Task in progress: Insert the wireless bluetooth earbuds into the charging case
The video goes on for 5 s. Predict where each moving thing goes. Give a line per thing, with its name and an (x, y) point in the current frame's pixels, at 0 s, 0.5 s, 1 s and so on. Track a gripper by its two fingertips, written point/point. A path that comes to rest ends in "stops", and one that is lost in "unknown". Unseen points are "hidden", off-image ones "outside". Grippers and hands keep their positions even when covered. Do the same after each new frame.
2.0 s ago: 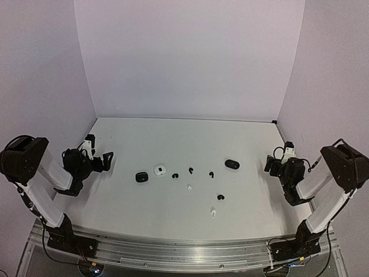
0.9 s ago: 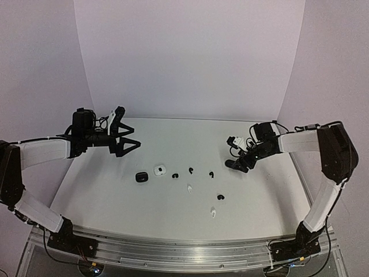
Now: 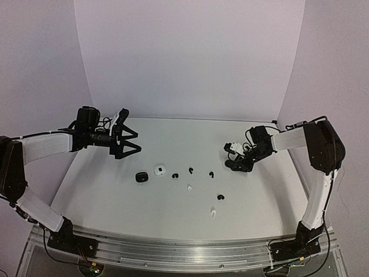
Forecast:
black oval charging case: (232, 164) (210, 147) (185, 128) (160, 108) (160, 113) (159, 118) (158, 122) (158, 120) (158, 119) stops
robot's left gripper: (137, 136)/(140, 149) (140, 131)/(145, 135) (151, 111)/(155, 116) (154, 108)/(156, 112) (155, 107)/(156, 109) (155, 109)/(155, 113) (155, 118)/(154, 123) (155, 118)/(154, 123) (156, 117)/(152, 128) (155, 118)/(154, 126) (157, 119)/(156, 123)
robot's right gripper: (233, 169)/(235, 163) (206, 138)/(209, 131) (167, 113)/(172, 104) (163, 115)/(166, 106) (158, 115)/(162, 105) (153, 130)/(164, 102) (165, 133)/(170, 118) (159, 129)/(162, 121) (160, 126)/(161, 123) stops

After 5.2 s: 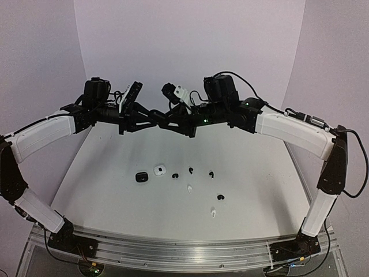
black oval charging case: (158, 117) (158, 120) (158, 123) (158, 125) (158, 125) (158, 125) (156, 129) (155, 133) (153, 132) stops
robot's left gripper: (157, 119)/(156, 123) (157, 121)/(156, 125) (156, 124)/(155, 129) (156, 125)/(155, 131) (155, 125)/(154, 131) (155, 128)/(154, 133) (153, 131)/(151, 136) (150, 139)/(149, 143) (148, 136)/(147, 140) stops
robot's right gripper: (160, 125)/(161, 121) (159, 128)/(164, 116) (159, 129)/(165, 117) (160, 130)/(166, 119) (162, 129)/(168, 118) (165, 123)/(172, 112) (168, 115)/(175, 105) (209, 110)/(222, 111) (226, 177)/(238, 169) (227, 189)/(234, 180) (222, 193)/(228, 184)

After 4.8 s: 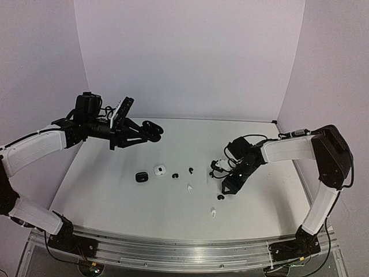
black oval charging case: (152, 131) (151, 130) (151, 130) (151, 130) (151, 130) (151, 131) (151, 131) (150, 131) (149, 132) (149, 120) (152, 112)
black clip earbud: (221, 197) (221, 197) (220, 197) (220, 198) (219, 201) (219, 203) (219, 204) (219, 204) (217, 199) (202, 130) (179, 107)
robot's left gripper: (147, 134)/(147, 138) (147, 134)/(146, 138) (147, 134)/(146, 138) (147, 133)/(146, 138) (147, 133)/(146, 138) (147, 134)/(146, 138) (147, 134)/(146, 139) (146, 134)/(146, 138) (145, 135)/(145, 140) (143, 127)/(145, 130) (149, 119)/(152, 122)
robot's right gripper: (223, 192)/(229, 184) (221, 194)/(226, 186) (220, 195)/(225, 188) (219, 197)/(224, 190) (219, 200)/(222, 196) (218, 202)/(220, 199) (218, 202)/(218, 201) (218, 202)/(218, 202) (216, 195)/(216, 195) (204, 130)/(204, 130) (180, 99)/(180, 99)

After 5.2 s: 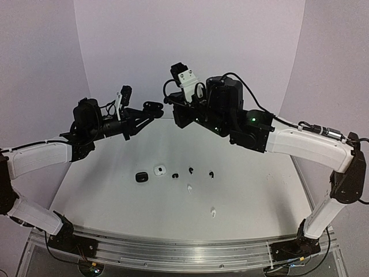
robot's right gripper: (170, 97)/(170, 97) (161, 102)/(161, 102) (161, 102)/(161, 102) (161, 101)/(161, 101) (160, 101)/(160, 101) (158, 103)/(160, 101) (157, 103)/(160, 100) (155, 104)/(161, 99) (155, 110)/(163, 103) (157, 116)/(171, 95) (159, 120)/(168, 93)

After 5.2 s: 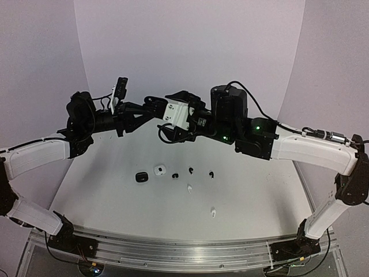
black oval charging case: (155, 105) (154, 103) (154, 103) (154, 102) (154, 102) (154, 103) (154, 103) (154, 103) (151, 101) (138, 97) (133, 104)
black clip earbud: hidden hidden hidden hidden hidden hidden hidden hidden (155, 104) (143, 99) (138, 105)
robot's left gripper: (153, 111)/(153, 114) (153, 108)/(153, 111) (153, 108)/(153, 111) (153, 109)/(153, 111) (153, 109)/(153, 111) (153, 109)/(153, 111) (153, 109)/(153, 111) (153, 107)/(153, 110) (147, 106)/(147, 107) (133, 103)/(135, 104) (130, 109)/(132, 111)
robot's right gripper: (159, 125)/(166, 98) (158, 121)/(165, 97) (157, 119)/(163, 98) (155, 117)/(162, 95) (154, 119)/(160, 98) (155, 118)/(160, 100) (156, 114)/(160, 101) (153, 117)/(161, 93) (156, 81)/(173, 59) (180, 101)/(190, 100) (169, 153)/(178, 152)

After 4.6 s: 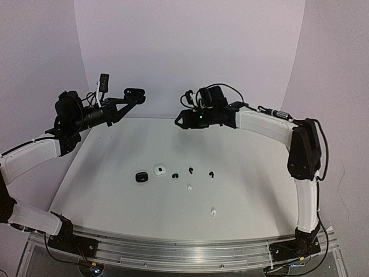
black oval charging case: (134, 96) (133, 106) (133, 112) (133, 114) (132, 114) (132, 113) (132, 114) (133, 114) (133, 114) (132, 111) (127, 103)
black clip earbud: (140, 98) (138, 108) (138, 115) (138, 117) (138, 117) (137, 116) (138, 117) (138, 117) (138, 117) (137, 113) (133, 104)
black clip earbud: (175, 175) (175, 175) (175, 175) (175, 175) (175, 175) (175, 175) hidden hidden hidden hidden (166, 128)
robot's left gripper: (132, 102)/(134, 103) (130, 112)/(132, 114) (130, 116)/(131, 121) (130, 118)/(130, 123) (129, 117)/(130, 121) (129, 117)/(130, 121) (130, 118)/(130, 122) (130, 118)/(130, 123) (130, 118)/(130, 122) (129, 114)/(130, 118) (124, 107)/(127, 111)
robot's right gripper: (175, 123)/(185, 122) (169, 156)/(179, 155) (169, 166)/(179, 164) (172, 169)/(181, 167) (174, 170)/(180, 169) (174, 173)/(179, 172) (176, 177)/(179, 176) (177, 178)/(179, 178) (178, 178)/(179, 178) (179, 176)/(180, 176) (164, 116)/(164, 116)

